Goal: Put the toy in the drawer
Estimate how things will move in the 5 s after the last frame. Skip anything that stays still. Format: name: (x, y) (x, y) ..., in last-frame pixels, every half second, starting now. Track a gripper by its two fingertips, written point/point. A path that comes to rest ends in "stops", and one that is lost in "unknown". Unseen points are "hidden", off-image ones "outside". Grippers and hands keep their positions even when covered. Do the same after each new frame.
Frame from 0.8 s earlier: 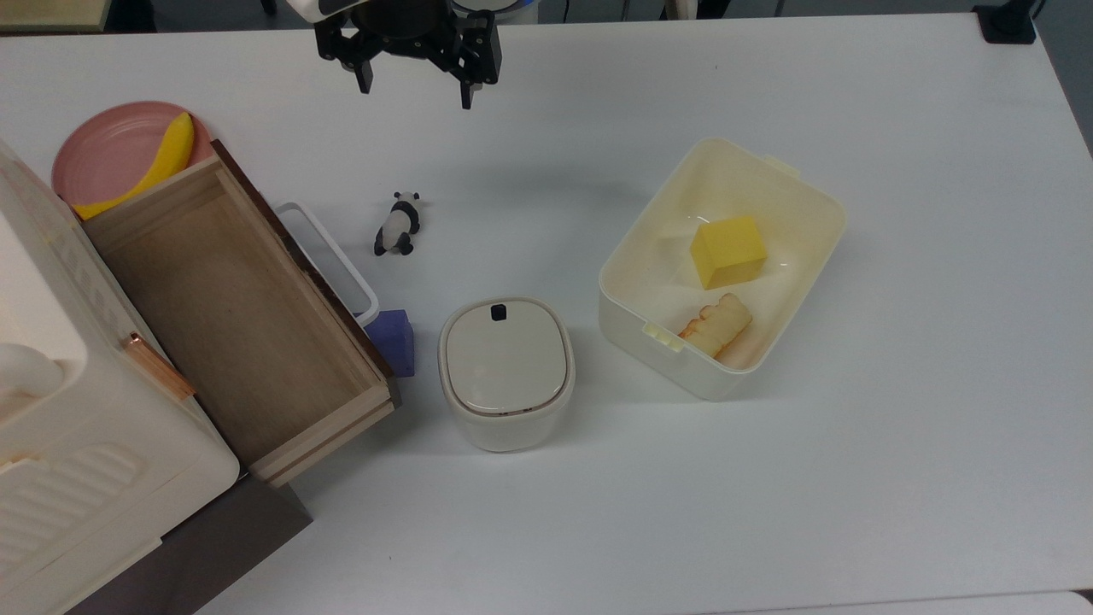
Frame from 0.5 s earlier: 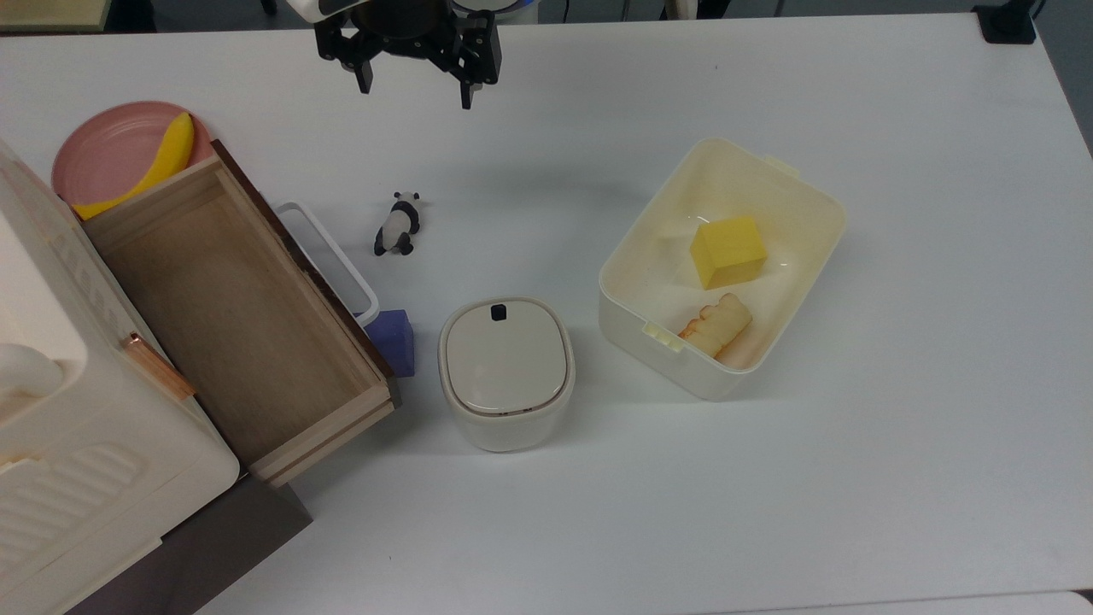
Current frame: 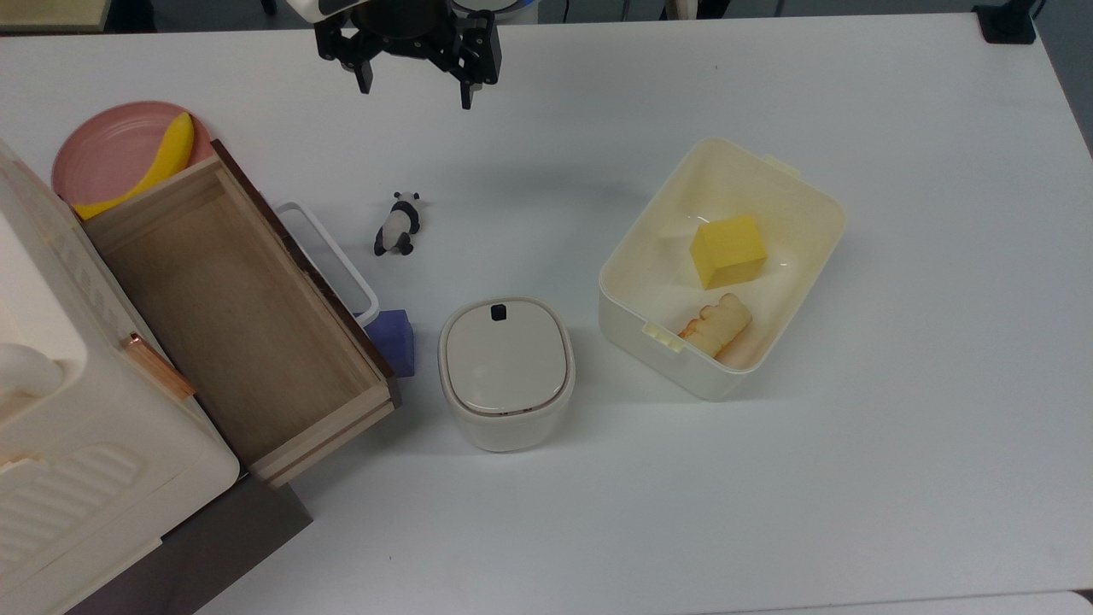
panda toy: (398, 224) (398, 224) (398, 224) (398, 224) (398, 224) (398, 224) (398, 224) (381, 219) (372, 198) (284, 214) (226, 265)
gripper: (371, 85)/(463, 97) (371, 86)/(464, 98) (377, 92)/(468, 101) (386, 99)/(474, 104) (385, 134)/(466, 140) (363, 173)/(436, 179) (361, 204)/(426, 214) (374, 219)/(404, 224) (374, 182)/(410, 188) (269, 201)/(306, 210) (231, 264)/(264, 275)

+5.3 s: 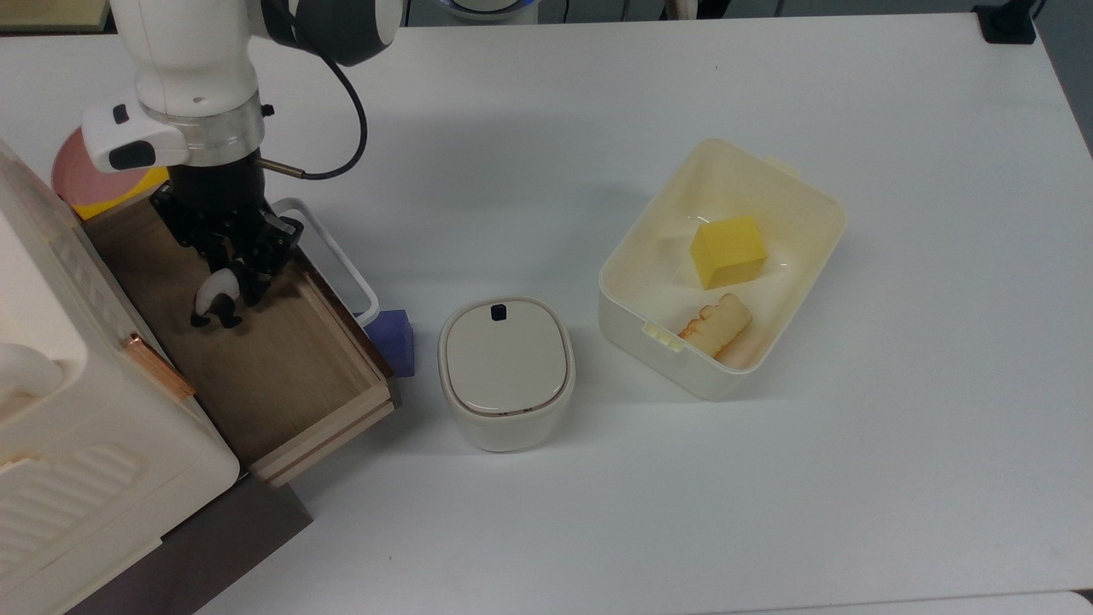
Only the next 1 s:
gripper: (226, 280)/(263, 292) (207, 231)/(292, 256) (391, 72)/(484, 75)

